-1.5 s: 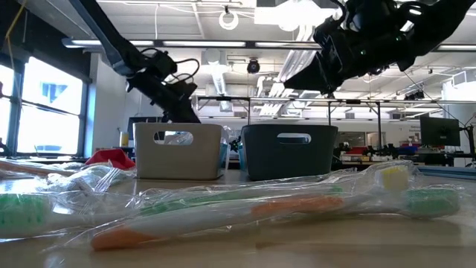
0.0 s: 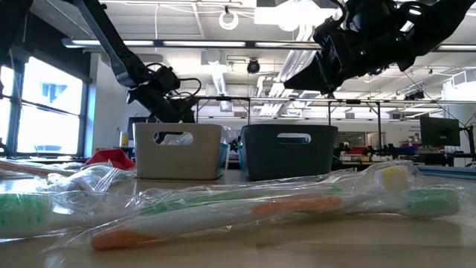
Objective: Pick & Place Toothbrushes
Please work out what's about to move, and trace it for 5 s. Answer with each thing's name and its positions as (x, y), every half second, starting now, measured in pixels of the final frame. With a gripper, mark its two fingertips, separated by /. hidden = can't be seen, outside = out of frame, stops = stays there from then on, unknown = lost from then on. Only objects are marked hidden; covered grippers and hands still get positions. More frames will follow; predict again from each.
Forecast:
robot's left gripper: (195, 145)/(202, 138) (198, 128)/(203, 121) (166, 119)/(170, 113) (175, 96)/(176, 87) (173, 81)/(165, 71) (165, 77)/(161, 62) (167, 77)/(171, 60) (159, 76)/(172, 59) (136, 93)/(153, 76) (125, 122)/(145, 110) (103, 156)/(126, 149)

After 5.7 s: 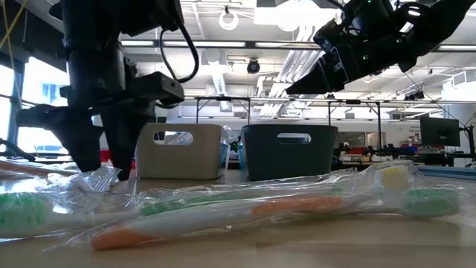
wrapped green and white toothbrush: (97, 178) (93, 178) (90, 174) (88, 160) (129, 124) (161, 81) (187, 52) (204, 46) (221, 39) (237, 44) (257, 67)
beige plastic bin: (178, 151) (178, 151) (183, 151) (200, 151) stops
robot's left gripper: (94, 185)/(118, 182) (89, 188)/(112, 186) (83, 187)/(87, 188) (81, 166)/(81, 166) (126, 129)/(126, 129) (162, 84)/(162, 84) (182, 57)/(182, 57) (190, 52)/(190, 52) (212, 52)/(212, 52) (231, 58)/(231, 58) (257, 86)/(257, 86)

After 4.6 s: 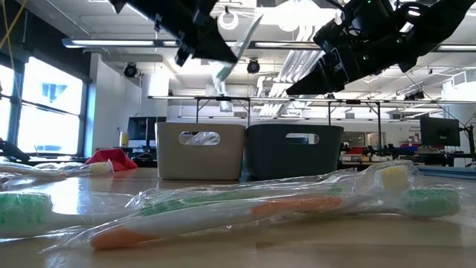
wrapped green and white toothbrush: (239, 48) (262, 71) (264, 71) (265, 71) (264, 73) (264, 74) (266, 73) stops
robot's left gripper: (236, 61)/(236, 61) (257, 86)/(257, 86) (258, 85)/(258, 85) (260, 83)/(260, 83) (262, 80)/(262, 80) (261, 81)/(261, 81) (262, 80)/(262, 80) (260, 84)/(260, 84) (259, 85)/(259, 85) (258, 86)/(258, 86) (256, 89)/(260, 85)
robot's right gripper: (287, 92)/(287, 92) (288, 88)/(288, 88) (289, 81)/(289, 81) (284, 58)/(280, 64) (277, 60)/(275, 70) (283, 64)/(279, 77) (274, 66)/(271, 80) (267, 47)/(264, 61) (265, 55)/(264, 60) stops

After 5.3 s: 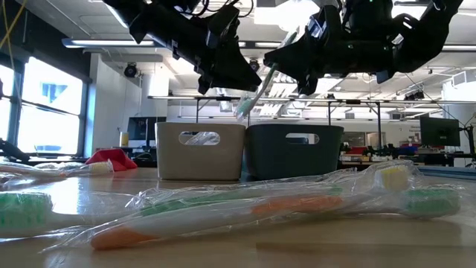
wrapped green and white toothbrush: (269, 74) (270, 83) (271, 78) (277, 86) (284, 100) (287, 119) (289, 131) (289, 135) (292, 133) (297, 141) hidden
robot's left gripper: (256, 90)/(260, 84) (250, 88)/(252, 84) (214, 85)/(215, 80) (201, 92)/(200, 87) stops
robot's right gripper: (265, 59)/(264, 61) (266, 71)/(266, 73) (269, 57)/(268, 60) (279, 78)/(278, 81) (274, 99)/(275, 101) (275, 108)/(275, 112) (274, 110)/(279, 114) (275, 113)/(278, 113) (273, 104)/(272, 105) (273, 100)/(274, 100) (273, 76)/(274, 77)

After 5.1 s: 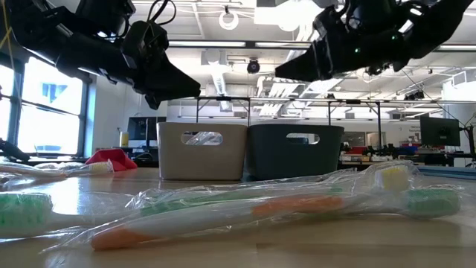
robot's left gripper: (200, 93)/(200, 88) (200, 93)/(200, 87) (200, 94)/(201, 86) (200, 95)/(201, 86) (199, 108)/(203, 100) (154, 75)/(161, 71) (79, 94)/(87, 94) (70, 127)/(78, 128) (63, 137)/(73, 137) (78, 139)/(87, 139) (74, 140)/(90, 141)
robot's right gripper: (276, 71)/(276, 74) (287, 40)/(279, 52) (284, 46)/(280, 54) (299, 70)/(299, 70) (302, 70)/(302, 70) (301, 76)/(301, 76) (303, 78)/(303, 78) (304, 80)/(304, 80) (306, 84)/(306, 84) stops

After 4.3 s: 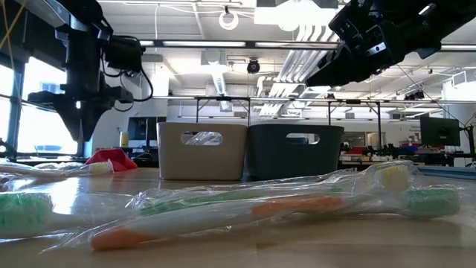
wrapped grey and white toothbrush: (63, 167) (63, 167) (63, 167) (63, 167) (63, 167) (61, 167) (63, 160) (115, 111) (149, 90) (177, 82) (205, 89)
red cloth: (111, 159) (111, 159) (111, 159) (111, 159) (111, 159) (115, 160) (123, 159) stops
robot's left gripper: (75, 139)/(85, 138) (78, 139)/(88, 139) (72, 145)/(92, 147) (71, 167)/(91, 168) (63, 173)/(79, 175) (71, 174)/(75, 174) (96, 162)/(98, 162) (135, 116)/(137, 116) (186, 85)/(188, 84) (198, 81)/(199, 80) (221, 70)/(222, 69)

